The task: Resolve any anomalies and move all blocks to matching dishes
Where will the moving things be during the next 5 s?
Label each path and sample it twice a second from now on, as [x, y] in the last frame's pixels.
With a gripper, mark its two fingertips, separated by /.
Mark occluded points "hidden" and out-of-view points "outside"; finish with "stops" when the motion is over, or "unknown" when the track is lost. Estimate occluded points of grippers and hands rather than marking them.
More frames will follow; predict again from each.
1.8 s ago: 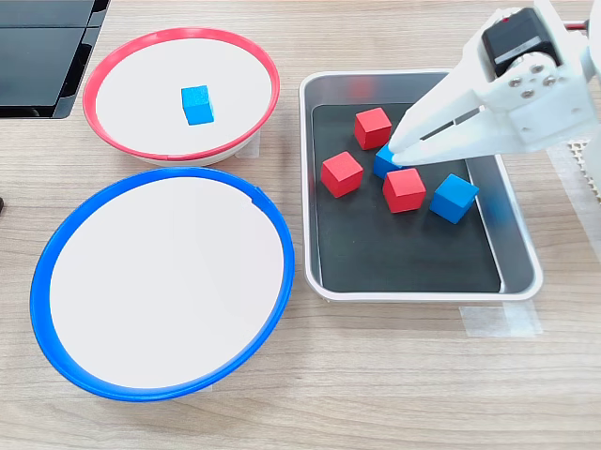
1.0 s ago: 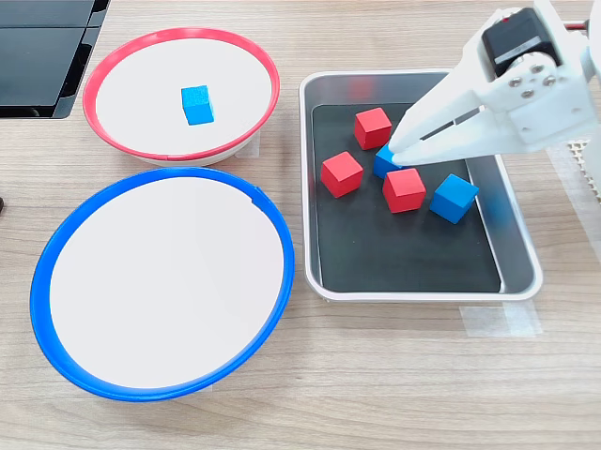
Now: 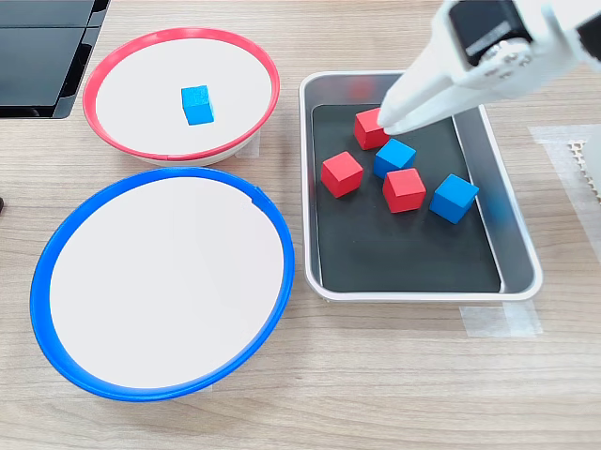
red block: [342, 174] [342, 174] [342, 174] [275, 127] [212, 99] [182, 127] stops
blue block: [197, 105] [197, 105] [197, 105] [197, 105] [197, 105] [197, 105] [197, 105] [200, 98] [191, 106] [186, 196] [201, 288]
gripper: [393, 117]/[392, 117] [348, 146]/[324, 155] [353, 170]/[336, 180] [349, 130]/[347, 131] [221, 104]/[215, 104] [203, 77]/[166, 73] [207, 82]/[174, 78] [217, 110]/[194, 111] [193, 74]/[191, 73] [180, 233]/[169, 236] [271, 206]/[236, 221]

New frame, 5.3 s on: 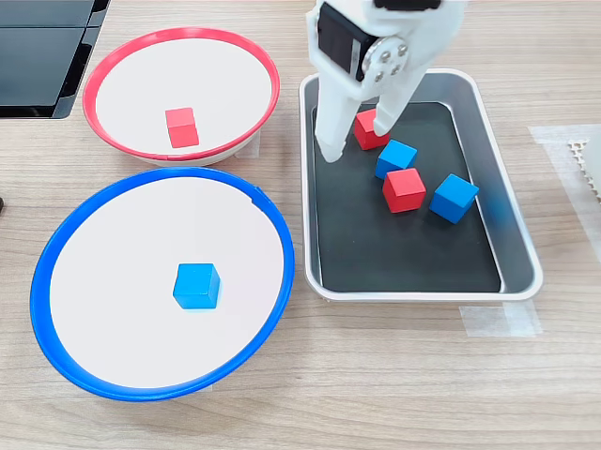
red block: [404, 190] [404, 190] [381, 171] [266, 111] [186, 91] [165, 109] stops
red block: [373, 128] [373, 128] [373, 128] [373, 128] [373, 128] [373, 128] [373, 128] [375, 127] [258, 77] [223, 81] [209, 99]
gripper: [371, 139]/[342, 153] [409, 166]/[381, 182] [416, 184]/[407, 189] [230, 81]/[227, 81] [209, 77]/[181, 75] [319, 57]/[289, 63] [381, 112]/[358, 124] [379, 123]/[375, 126] [263, 61]/[260, 61] [235, 74]/[206, 76] [356, 90]/[330, 101]

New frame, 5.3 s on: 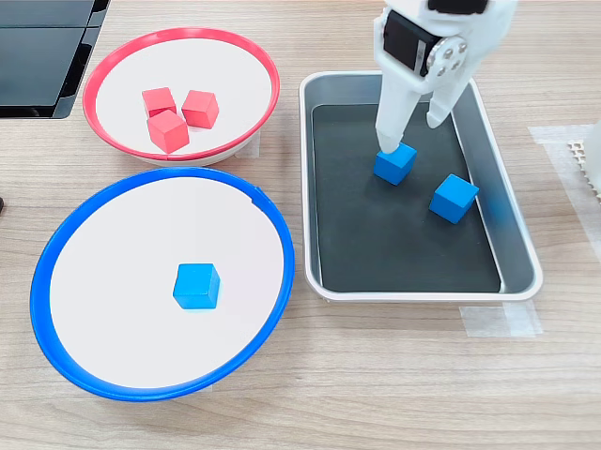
blue block: [394, 161] [313, 166] [231, 171] [167, 227] [157, 311] [177, 317] [177, 317] [177, 317] [177, 317] [178, 317] [182, 318]
blue block: [454, 198] [454, 198] [454, 198] [454, 198] [454, 198] [454, 198] [455, 196] [403, 185] [217, 185] [134, 246] [152, 289]
gripper: [422, 126]/[395, 139] [402, 146]/[384, 163] [366, 148]/[364, 149] [167, 207]/[164, 207] [188, 200]/[160, 203] [410, 145]/[391, 151] [453, 173]/[430, 194] [440, 185]/[438, 187] [202, 167]/[199, 167] [145, 216]/[114, 216] [196, 74]/[195, 74]

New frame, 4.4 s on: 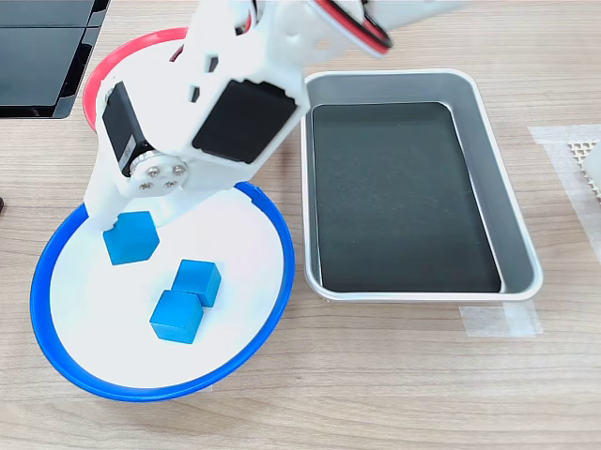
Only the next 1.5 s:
blue block: [131, 237] [149, 280] [152, 289] [152, 289]
gripper: [148, 220]/[133, 220] [159, 119]/[157, 118] [382, 102]/[382, 102] [402, 124]/[402, 124]

